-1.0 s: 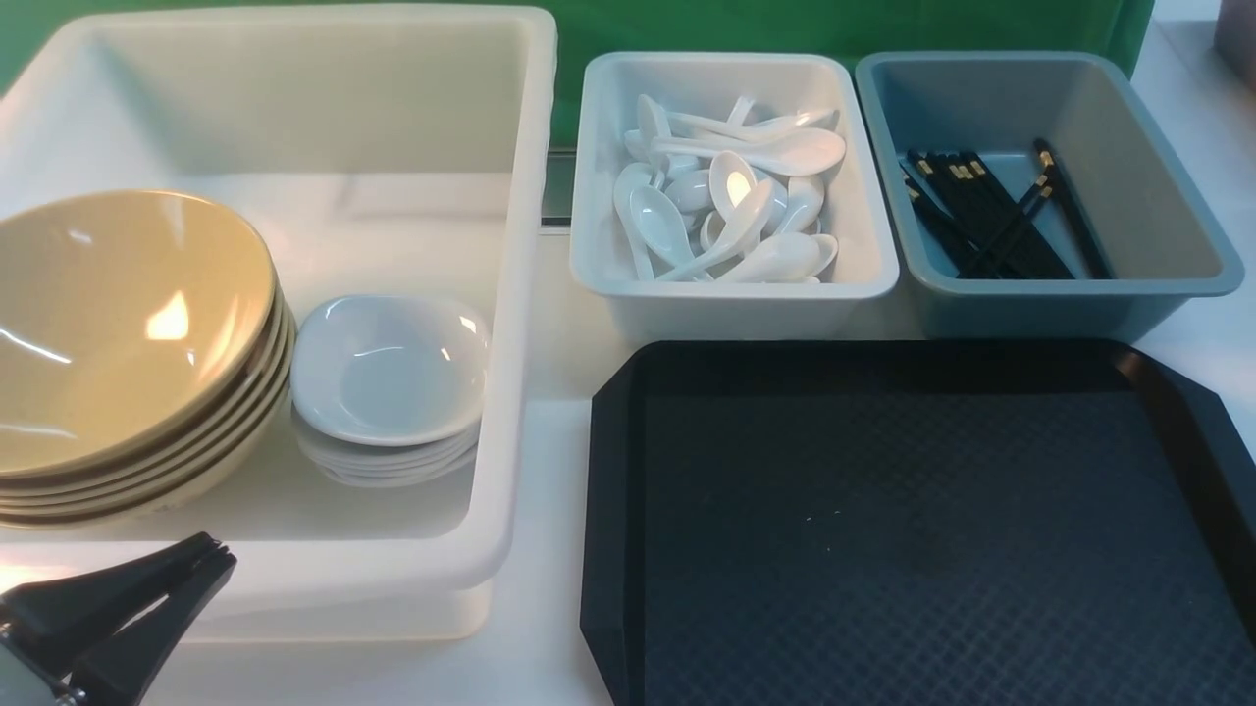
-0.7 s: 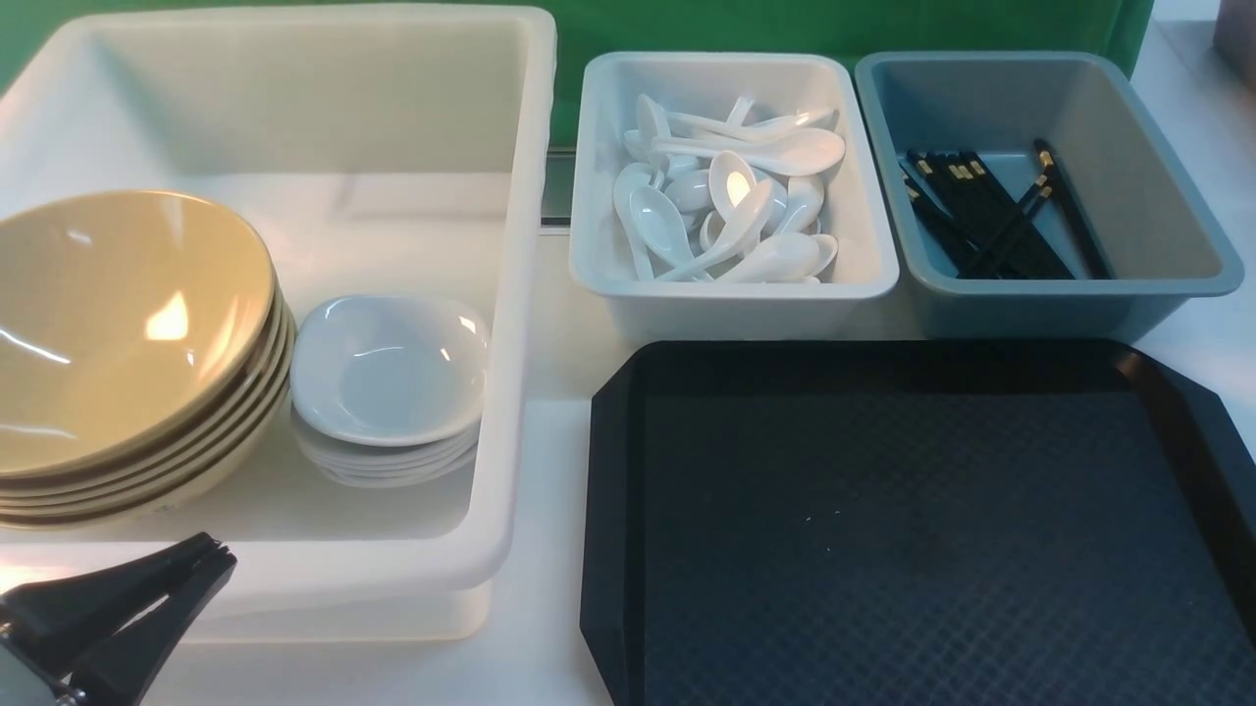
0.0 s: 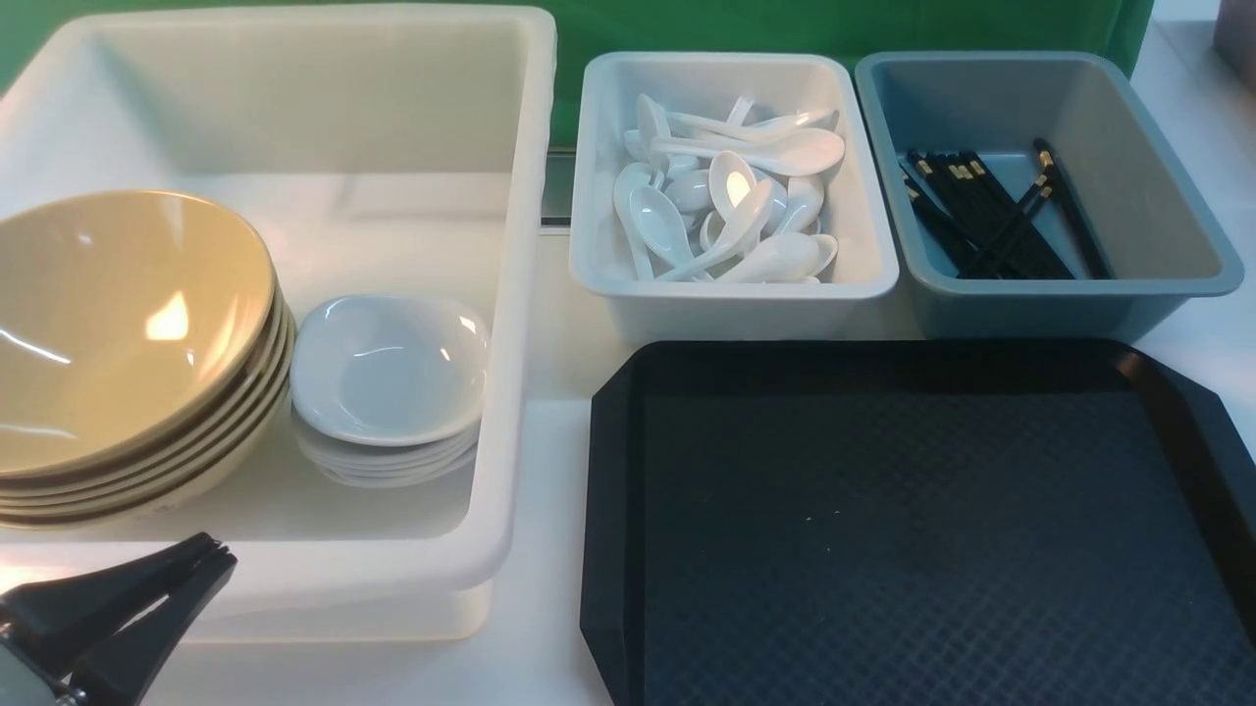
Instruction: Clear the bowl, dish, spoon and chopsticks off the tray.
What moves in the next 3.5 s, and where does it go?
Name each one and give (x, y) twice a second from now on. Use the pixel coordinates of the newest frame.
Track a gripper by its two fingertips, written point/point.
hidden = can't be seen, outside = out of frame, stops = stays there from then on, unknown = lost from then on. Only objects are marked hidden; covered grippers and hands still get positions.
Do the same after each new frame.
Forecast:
robot's left gripper: (211, 561)/(212, 562) (90, 575)/(92, 575) (58, 641)/(59, 641) (91, 641)/(93, 642) stops

